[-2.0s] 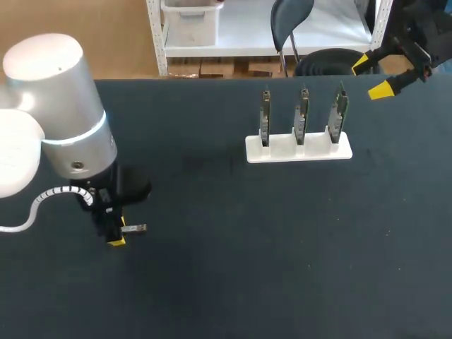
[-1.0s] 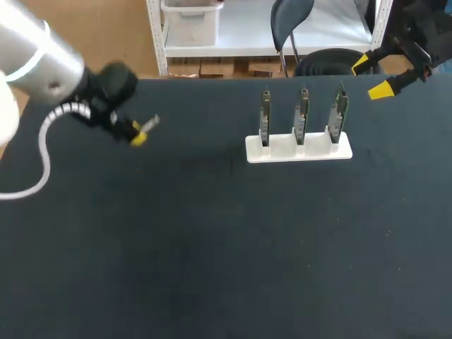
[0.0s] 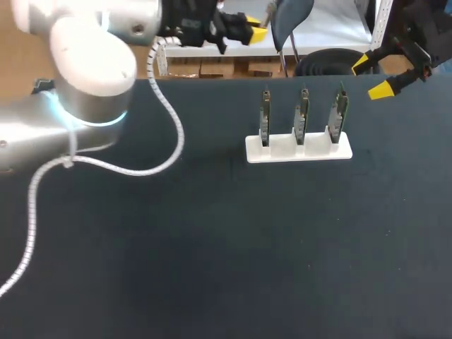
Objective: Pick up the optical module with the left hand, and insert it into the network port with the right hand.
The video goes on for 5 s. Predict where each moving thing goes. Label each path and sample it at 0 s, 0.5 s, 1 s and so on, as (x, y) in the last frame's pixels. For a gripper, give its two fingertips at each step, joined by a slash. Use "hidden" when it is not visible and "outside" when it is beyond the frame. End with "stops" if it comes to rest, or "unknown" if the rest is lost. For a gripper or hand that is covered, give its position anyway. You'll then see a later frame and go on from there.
small silver optical module: (268, 16) (305, 27) (322, 35) (340, 44) (351, 50) (352, 54) (352, 58) (352, 61) stops
robot's left gripper: (262, 29)/(264, 33) (304, 39)/(305, 43) (331, 45)/(332, 49) (340, 52)/(342, 55) (349, 62)/(351, 66) (349, 64)/(350, 68) (348, 69)/(350, 72) (349, 72)/(351, 75) stops

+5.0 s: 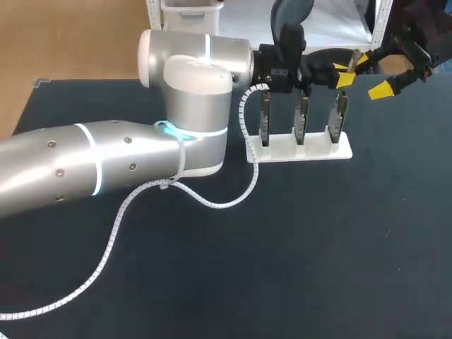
robot's left gripper: (349, 74)/(351, 78) (349, 76)/(350, 79) (350, 76)/(352, 79) (350, 76)/(352, 79) (350, 76)/(352, 79) (350, 76)/(352, 79) (350, 76)/(352, 79) (350, 76)/(352, 79) (349, 76)/(351, 79) (348, 73)/(353, 82) (340, 71)/(351, 94)
robot's right gripper: (368, 94)/(354, 72) (368, 94)/(354, 72) (368, 94)/(354, 72) (368, 79)/(355, 56) (366, 74)/(353, 51) (362, 70)/(348, 46) (361, 69)/(346, 45) (360, 68)/(345, 45) (352, 60)/(349, 54) stops

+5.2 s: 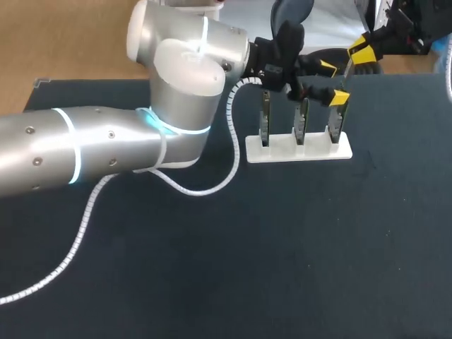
small silver optical module: (350, 66) (349, 66) (349, 67) (349, 68) (349, 68) (350, 69) (349, 74) (346, 79) (345, 81) (345, 82) (345, 84)
robot's left gripper: (334, 73)/(345, 97) (329, 81)/(340, 105) (328, 85)/(339, 109) stops
robot's right gripper: (352, 58)/(349, 55) (351, 58)/(348, 55) (351, 60)/(348, 56) (351, 60)/(348, 56) (351, 60)/(349, 56) (352, 60)/(349, 56) (350, 66)/(347, 62) (345, 72)/(342, 68) (345, 73)/(342, 70) (345, 76)/(343, 72) (345, 78)/(343, 74)

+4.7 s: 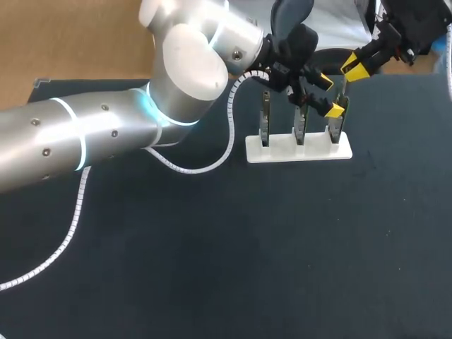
small silver optical module: (345, 83) (345, 85) (345, 86) (345, 86) (344, 88) (343, 92) (343, 96) stops
robot's right gripper: (346, 77)/(343, 73) (345, 80)/(343, 76) (348, 81)/(340, 67) (353, 74)/(342, 55) (345, 67)/(345, 66) (345, 75)/(345, 75) (344, 83)/(344, 83) (343, 86)/(343, 86) (342, 87)/(342, 87) (341, 87)/(341, 86) (343, 77)/(343, 77)

